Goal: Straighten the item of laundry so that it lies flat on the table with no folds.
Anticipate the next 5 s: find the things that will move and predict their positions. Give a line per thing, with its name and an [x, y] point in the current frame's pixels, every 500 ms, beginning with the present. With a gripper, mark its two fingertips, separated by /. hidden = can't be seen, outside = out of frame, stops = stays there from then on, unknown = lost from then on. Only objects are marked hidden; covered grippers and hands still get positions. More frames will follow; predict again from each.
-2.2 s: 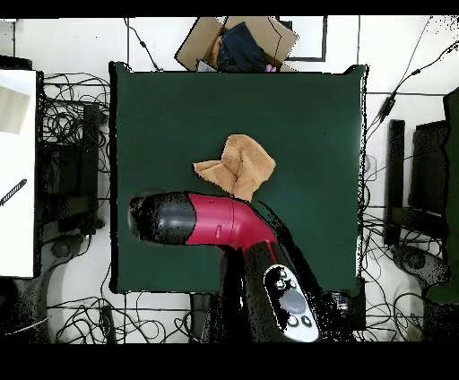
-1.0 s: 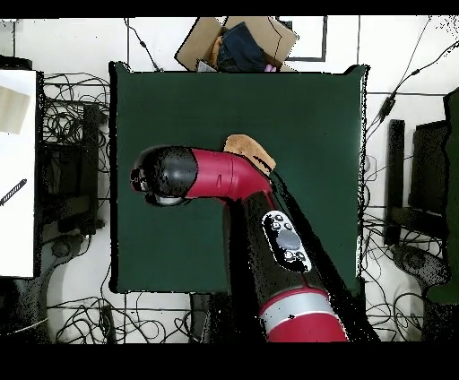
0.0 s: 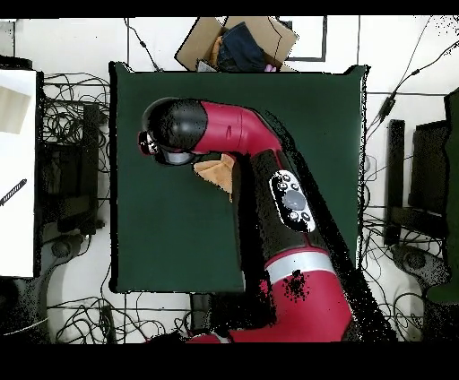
gripper: [159, 147]/[175, 144] [179, 141]/[195, 139] [193, 141]/[209, 139] [191, 148]/[206, 145] [186, 156]/[201, 154] [183, 163]/[199, 160] [181, 164]/[196, 161] [176, 165]/[191, 162] [169, 174]/[184, 171] [167, 185]/[182, 182] [169, 191]/[183, 188]

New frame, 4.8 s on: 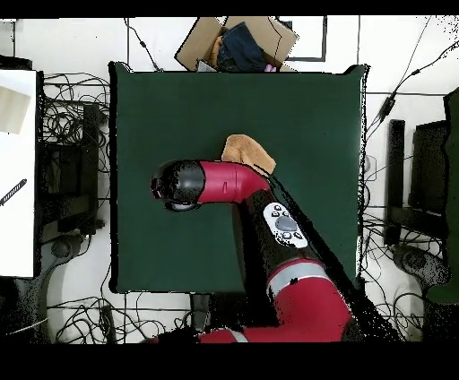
gripper: [168, 188]/[182, 184] [172, 193]/[187, 190] [176, 195]/[190, 192] [177, 194]/[191, 191] [178, 186]/[192, 183] [179, 182]/[193, 179] [179, 178]/[193, 175] [180, 172]/[193, 170] [176, 165]/[190, 163] [174, 158]/[188, 155] [176, 148]/[190, 146]

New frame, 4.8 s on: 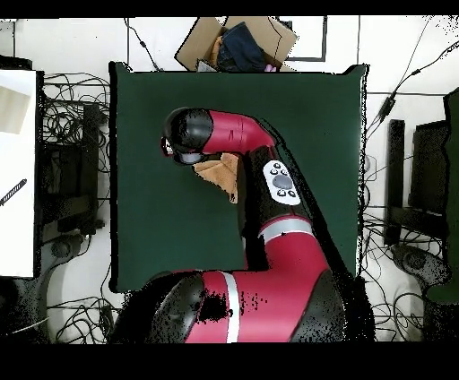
gripper: [176, 150]/[190, 148] [178, 146]/[191, 144] [180, 146]/[194, 144] [184, 146]/[198, 144] [191, 147]/[204, 145] [196, 150]/[209, 148] [192, 164]/[206, 161] [189, 176]/[203, 173] [189, 177]/[202, 175] [189, 180]/[202, 177] [190, 183]/[203, 180]

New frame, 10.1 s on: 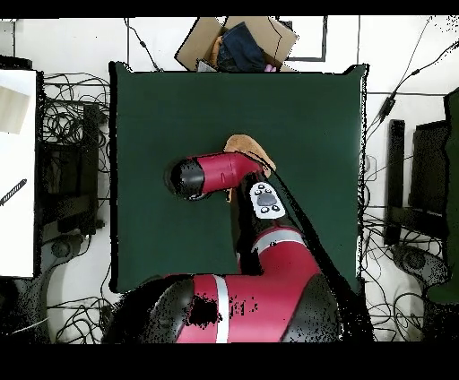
gripper: [190, 176]/[202, 171] [189, 169]/[201, 163] [189, 167]/[201, 162] [189, 167]/[200, 161] [189, 163]/[201, 157] [191, 159]/[203, 153] [192, 152]/[203, 145] [192, 150]/[204, 143] [192, 151]/[204, 144] [206, 150]/[218, 144] [224, 152]/[236, 147]

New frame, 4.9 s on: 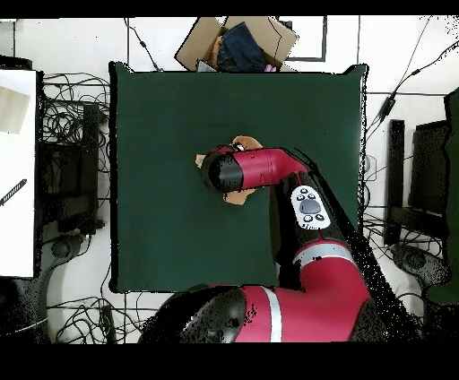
gripper: [224, 152]/[236, 147] [219, 155]/[231, 150] [219, 155]/[231, 150] [219, 155]/[232, 150] [219, 155]/[231, 150] [221, 155]/[234, 150] [223, 160]/[236, 156] [220, 160]/[234, 156] [220, 150]/[234, 145] [224, 142]/[238, 138] [232, 142]/[246, 140]

